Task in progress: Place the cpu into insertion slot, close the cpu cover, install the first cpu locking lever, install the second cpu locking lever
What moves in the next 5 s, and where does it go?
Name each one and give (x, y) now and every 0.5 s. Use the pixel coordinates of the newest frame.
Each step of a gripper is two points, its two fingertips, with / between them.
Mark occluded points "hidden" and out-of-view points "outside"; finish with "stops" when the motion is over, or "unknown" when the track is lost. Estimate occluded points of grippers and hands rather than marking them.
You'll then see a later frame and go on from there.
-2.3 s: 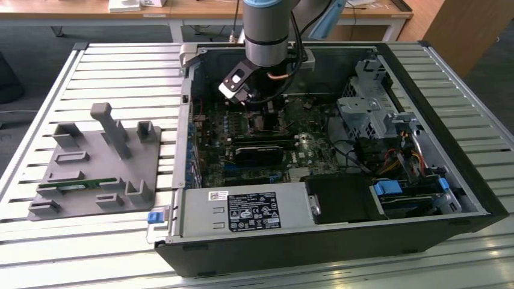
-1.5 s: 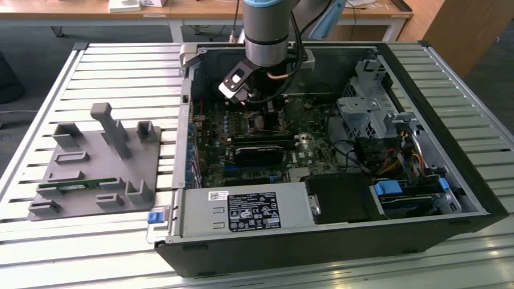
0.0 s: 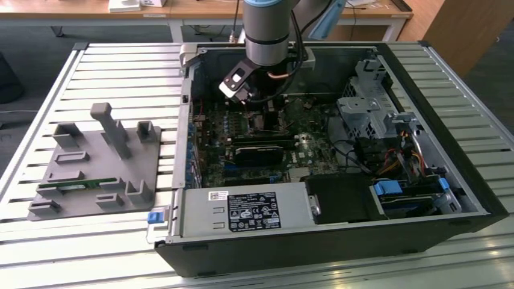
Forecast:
gripper: (268, 135)/(265, 119) (268, 133)/(265, 118) (268, 131)/(265, 118) (267, 129)/(266, 122) (267, 125)/(267, 125) (267, 124)/(267, 124) (267, 123)/(267, 123) (267, 123)/(267, 123) (267, 121)/(267, 121) (267, 118)/(267, 118) (268, 114)/(268, 114)

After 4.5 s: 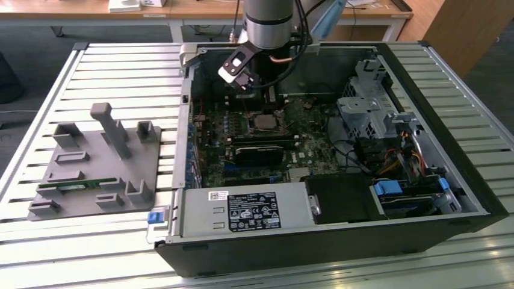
gripper: (267, 118)/(267, 118) (268, 114)/(268, 114) (269, 108)/(269, 108) (269, 105)/(269, 105) (270, 108)/(270, 108) (274, 108)/(274, 107) (282, 107)/(282, 106) (292, 107)/(292, 107) (296, 108)/(296, 107) stops

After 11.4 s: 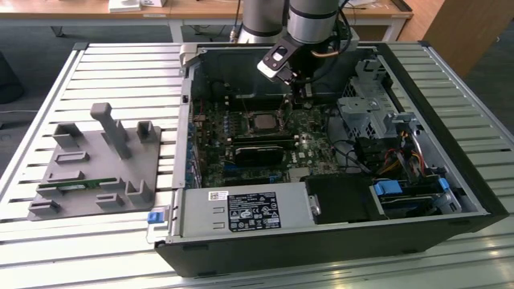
metal CPU socket cover: (284, 110) (282, 110) (281, 110) (279, 111) (277, 111) (274, 113) (271, 116) (267, 119) stops
gripper: (295, 113)/(295, 113) (293, 113)/(293, 113) (291, 113)/(291, 113) (289, 114)/(289, 113) (288, 114)/(288, 114) (287, 114)/(287, 114) (286, 115)/(286, 115) (284, 116)/(284, 116) (280, 117)/(280, 116) (278, 119)/(278, 119) (276, 120)/(276, 120)

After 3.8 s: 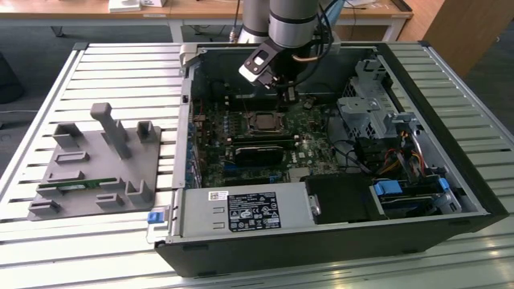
gripper: (281, 116)/(281, 116) (279, 118)/(279, 118) (277, 120)/(277, 120) (273, 121)/(273, 121) (269, 122)/(269, 122) (267, 123)/(267, 123) (264, 124)/(264, 124) (262, 124)/(262, 124) (260, 125)/(260, 125) stops

